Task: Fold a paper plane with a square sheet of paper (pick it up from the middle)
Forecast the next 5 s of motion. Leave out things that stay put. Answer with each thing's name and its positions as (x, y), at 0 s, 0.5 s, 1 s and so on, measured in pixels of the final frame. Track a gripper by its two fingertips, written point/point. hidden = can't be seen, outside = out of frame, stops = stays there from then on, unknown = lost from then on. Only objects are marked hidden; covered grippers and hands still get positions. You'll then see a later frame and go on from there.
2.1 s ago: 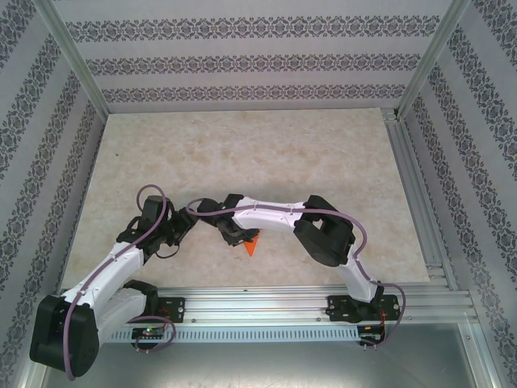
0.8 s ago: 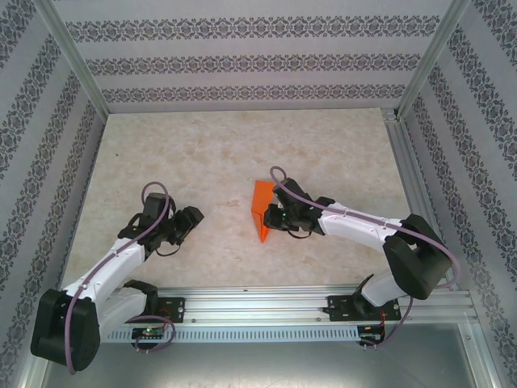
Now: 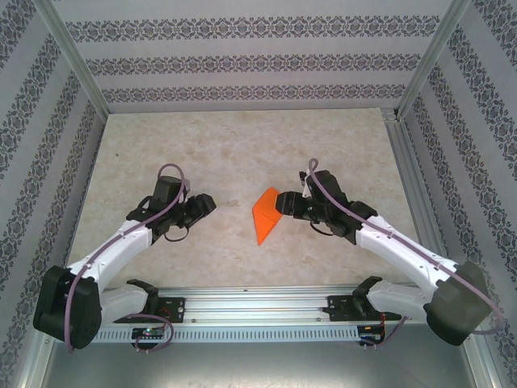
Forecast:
robot's left gripper: (203, 215)/(214, 206) (192, 199)/(207, 192) (206, 207)/(220, 199) (243, 205)/(253, 200) (250, 212)/(260, 207) (251, 213)/(261, 208) (252, 210)/(260, 205) (203, 201)/(212, 194) (193, 208)/(202, 200) stops
robot's right gripper: (277, 203)/(289, 206) (286, 188)/(303, 198) (256, 206)/(264, 209) (260, 221)/(262, 222) (265, 226)/(267, 226) (268, 220)/(271, 222) (272, 216)/(279, 218) (252, 208)/(264, 207) (250, 214)/(262, 210) (255, 216)/(265, 212) (256, 225)/(263, 222)

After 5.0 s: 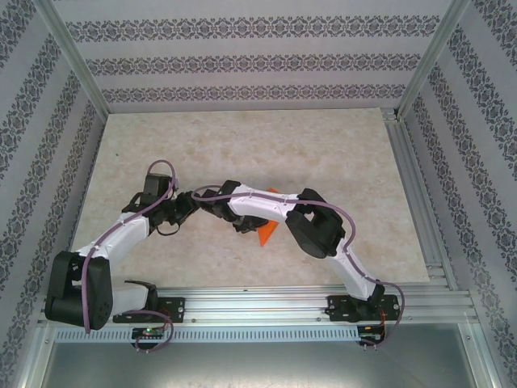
orange folded paper: (270, 213) (275, 213) (277, 214) (274, 215) (251, 219) (233, 222) (229, 224) stops
robot's left gripper: (193, 212)/(202, 204) (194, 214)/(203, 206) (196, 215)/(205, 207) (197, 215)/(206, 206) (197, 214)/(207, 202) (217, 219)/(227, 208) (221, 216)/(229, 207) (222, 218)/(225, 215) stops
robot's right gripper: (257, 225)/(264, 222) (261, 227)/(267, 225) (271, 227)/(274, 226) (272, 227)/(272, 227) (250, 239)/(250, 239) (244, 237)/(244, 237) (238, 239)/(238, 239) (234, 243)/(238, 239) (238, 243)/(242, 239) (235, 244)/(242, 238) (236, 246)/(243, 240)

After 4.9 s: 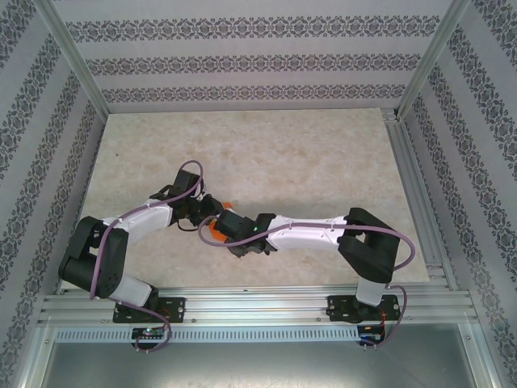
orange folded paper: (226, 226) (227, 225) (227, 225) (226, 224) (223, 222) (221, 222) (221, 220) (225, 218) stops
robot's left gripper: (221, 216)/(224, 214) (221, 217)/(224, 214) (221, 217)/(224, 214) (214, 217)/(224, 209) (199, 211)/(211, 201) (206, 227)/(210, 224) (208, 229)/(211, 227) (213, 227)/(215, 225) (216, 224)/(218, 222) stops
robot's right gripper: (234, 245)/(241, 238) (234, 245)/(240, 239) (239, 242)/(239, 241) (236, 242)/(236, 242) (234, 236)/(234, 236) (232, 238)/(232, 238) (227, 237)/(227, 237) (230, 237)/(233, 235) (234, 233)/(239, 231) (237, 233)/(241, 230) (241, 230)/(246, 227)

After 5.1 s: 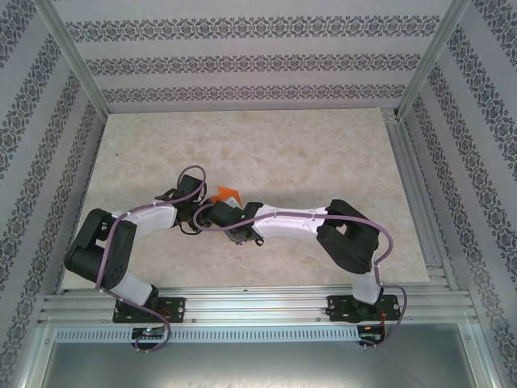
orange folded paper: (228, 215) (227, 216) (226, 218) (226, 217) (227, 215) (228, 212) (229, 211) (231, 211) (242, 211) (248, 213) (249, 213)
robot's left gripper: (218, 221)/(220, 219) (218, 222)/(220, 220) (215, 223)/(217, 221) (214, 222)/(216, 220) (214, 222)/(216, 221) (215, 221)/(217, 220) (217, 218)/(219, 216) (220, 219)/(221, 218) (231, 217)/(232, 216) (238, 218)/(239, 218) (238, 218)/(239, 218)
robot's right gripper: (241, 230)/(246, 226) (245, 229)/(245, 229) (236, 236)/(237, 236) (234, 238)/(235, 238) (232, 233)/(232, 233) (233, 233)/(233, 233) (233, 231)/(233, 231) (235, 229)/(235, 229) (241, 231)/(241, 231) (247, 234)/(247, 234) (249, 232)/(249, 232)

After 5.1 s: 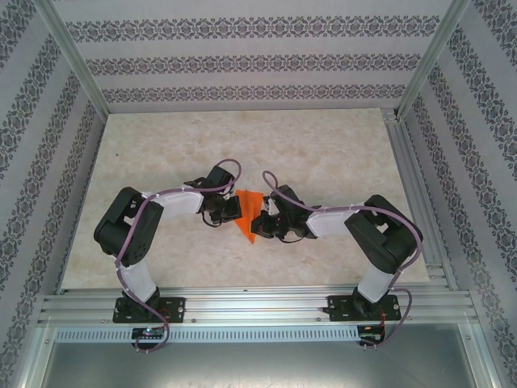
robot's left gripper: (238, 218)/(239, 218) (238, 218)/(240, 218) (238, 218)/(240, 218) (239, 218)/(240, 218) (240, 219)/(242, 219) (241, 219)/(242, 219) (241, 219)/(242, 219) (240, 219)/(242, 219) (239, 218)/(241, 218) (247, 211)/(249, 210) (252, 213)/(254, 212)

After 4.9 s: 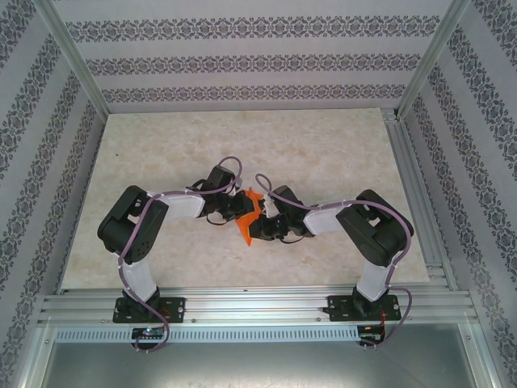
robot's right gripper: (248, 236)/(249, 236) (253, 236)/(256, 236) (255, 236)/(257, 236) (253, 226)/(256, 226) (251, 232)/(252, 232) (256, 235)/(257, 235) (256, 236)/(256, 236) (254, 233)/(255, 234) (253, 238)/(254, 239) (252, 236)/(253, 237) (251, 243)/(252, 244)

